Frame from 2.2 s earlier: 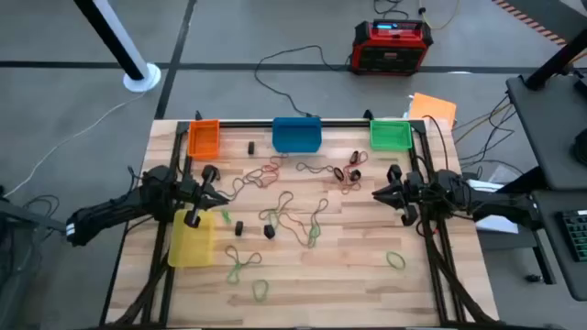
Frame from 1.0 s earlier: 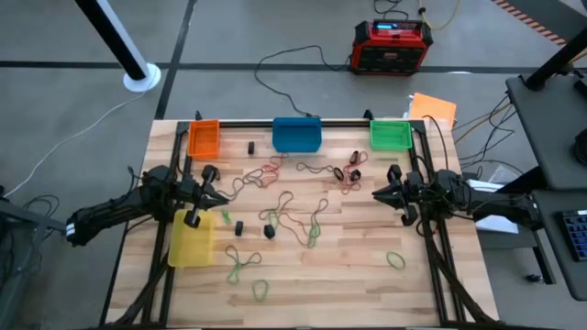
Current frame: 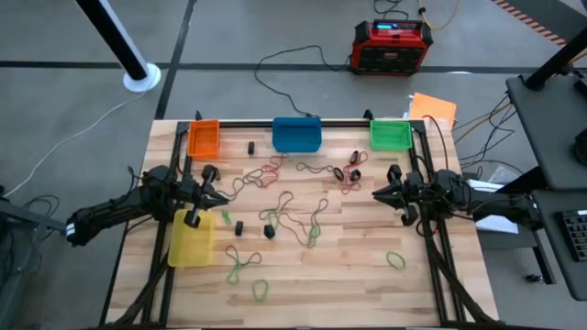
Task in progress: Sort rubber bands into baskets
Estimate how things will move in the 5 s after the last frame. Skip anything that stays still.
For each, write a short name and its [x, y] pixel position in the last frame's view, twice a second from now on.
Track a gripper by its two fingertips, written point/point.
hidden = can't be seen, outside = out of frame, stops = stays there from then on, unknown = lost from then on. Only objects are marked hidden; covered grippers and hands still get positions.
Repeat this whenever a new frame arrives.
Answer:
robot's left gripper: [229, 202]/[228, 203] [229, 202]/[228, 203] [229, 202]/[228, 203] [224, 197]/[223, 198] [210, 180]/[210, 180] [219, 179]/[218, 179] [241, 181]/[241, 181] [249, 178]/[249, 178] [257, 173]/[257, 174] [261, 174]/[261, 174] [264, 173]/[264, 173]
robot's right gripper: [372, 198]/[372, 197] [372, 198]/[372, 197] [372, 198]/[372, 197] [373, 198]/[372, 196] [369, 189]/[368, 188] [356, 182]/[356, 180] [343, 179]/[343, 177] [327, 179]/[328, 177] [340, 177]/[342, 170] stops

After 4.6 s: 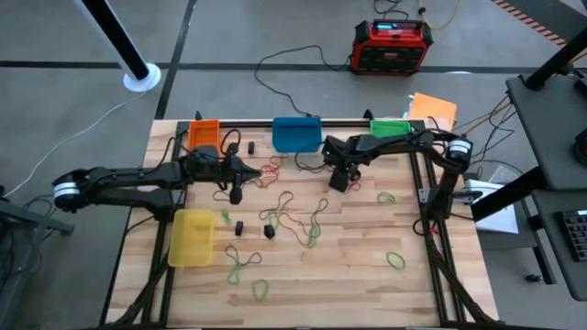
wide black rubber band: hidden hidden hidden hidden [310, 129] [309, 126] hidden hidden hidden [297, 139] [297, 139]
robot's left gripper: [261, 174]/[261, 174] [264, 173]/[264, 174] [265, 170]/[265, 171] [268, 159]/[268, 160] [266, 158]/[266, 159] [266, 158]/[266, 159] [266, 159]/[266, 159] [266, 161]/[266, 161] [266, 161]/[266, 161] [259, 175]/[259, 176] [268, 185]/[268, 185]
robot's right gripper: [337, 176]/[341, 165] [338, 173]/[338, 171] [330, 159]/[330, 159] [302, 135]/[302, 135] [309, 124]/[309, 124] [304, 124]/[304, 124] [298, 125]/[299, 124] [294, 128]/[300, 122] [303, 136]/[308, 126] [343, 175]/[346, 164] [341, 177]/[344, 166]

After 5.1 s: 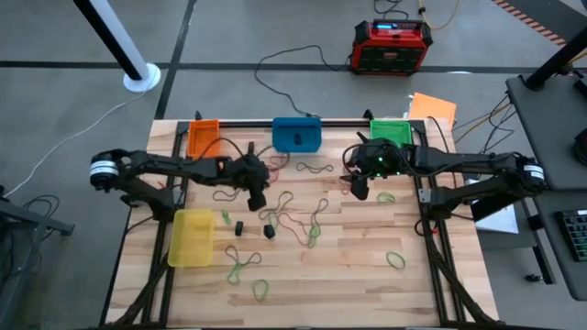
thin red rubber band: [266, 178] [266, 178] [266, 178] [267, 177] [267, 176] [262, 181] hidden hidden [201, 247] stops
robot's left gripper: [269, 185]/[269, 185] [269, 184]/[270, 187] [270, 177]/[272, 187] [271, 181]/[272, 183] [275, 180]/[275, 180] [273, 174]/[273, 174] [245, 204]/[245, 204] [194, 227]/[194, 227] [178, 230]/[178, 230] [224, 220]/[224, 220] [255, 210]/[255, 210]
robot's right gripper: [341, 177]/[344, 166] [337, 175]/[340, 164] [334, 176]/[336, 166] [333, 176]/[336, 165] [334, 177]/[336, 166] [334, 178]/[336, 167] [334, 178]/[336, 167] [333, 180]/[336, 169] [333, 185]/[335, 174] [331, 182]/[333, 172] [331, 175]/[335, 164]

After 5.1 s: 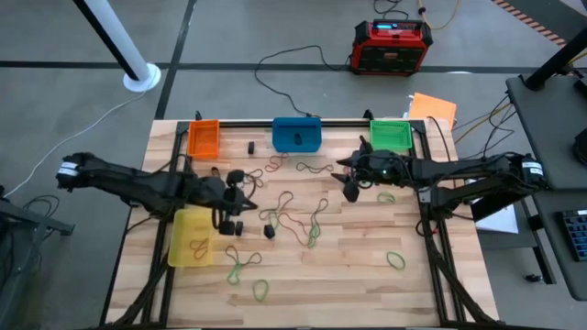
robot's left gripper: [258, 206]/[258, 206] [258, 181]/[258, 181] [255, 170]/[255, 170] [256, 167]/[256, 167] [259, 165]/[259, 165] stops
robot's right gripper: [331, 173]/[336, 162] [317, 171]/[321, 160] [313, 171]/[316, 161] [310, 174]/[313, 164] [311, 175]/[312, 172] [314, 165]/[314, 165] [312, 161]/[312, 161] [307, 174]/[310, 166] [307, 175]/[308, 174] [309, 166]/[309, 166] [339, 141]/[339, 141]

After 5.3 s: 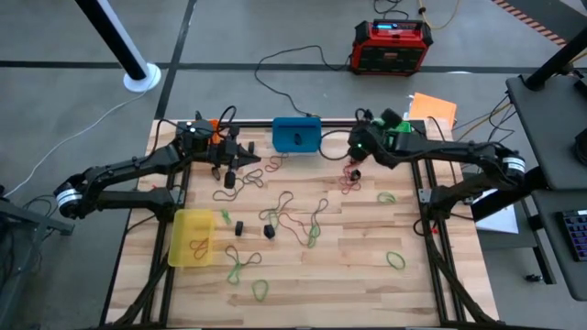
robot's left gripper: [260, 160]/[260, 160] [261, 159]/[261, 159] [261, 157]/[261, 157] [261, 160]/[261, 160] [260, 173]/[260, 173] [248, 208]/[248, 208] [235, 214]/[235, 214] [228, 208]/[228, 210] [223, 209]/[224, 218] [224, 211]/[225, 220] [226, 214]/[226, 215]
robot's right gripper: [369, 123]/[369, 123] [395, 122]/[395, 122] [389, 121]/[389, 121] [386, 123]/[391, 122] [365, 136]/[370, 133] [355, 146]/[358, 144] [352, 144]/[355, 142] stops

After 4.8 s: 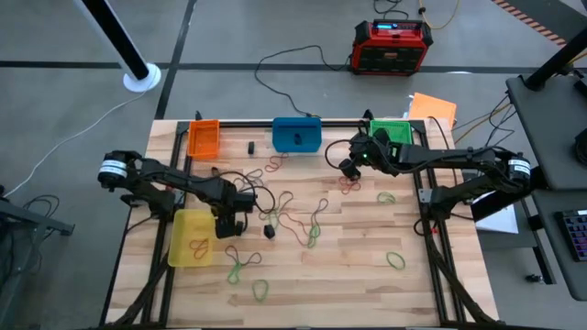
robot's left gripper: [224, 213]/[225, 220] [228, 213]/[228, 213] [224, 172]/[224, 172] [200, 133]/[200, 133] [201, 131]/[201, 131] [198, 131]/[199, 132] [219, 137]/[222, 140] [246, 154]/[248, 158] [255, 171]/[255, 175] [258, 164]/[258, 168] [254, 166]/[254, 171]
robot's right gripper: [349, 148]/[352, 145] [349, 148]/[352, 146] [349, 148]/[352, 145] [349, 148]/[352, 145] [349, 148]/[352, 146] [350, 149]/[352, 147] [350, 149]/[352, 147] [343, 160]/[345, 157] [337, 168]/[339, 165] [380, 182]/[383, 180] [368, 175]/[371, 173]

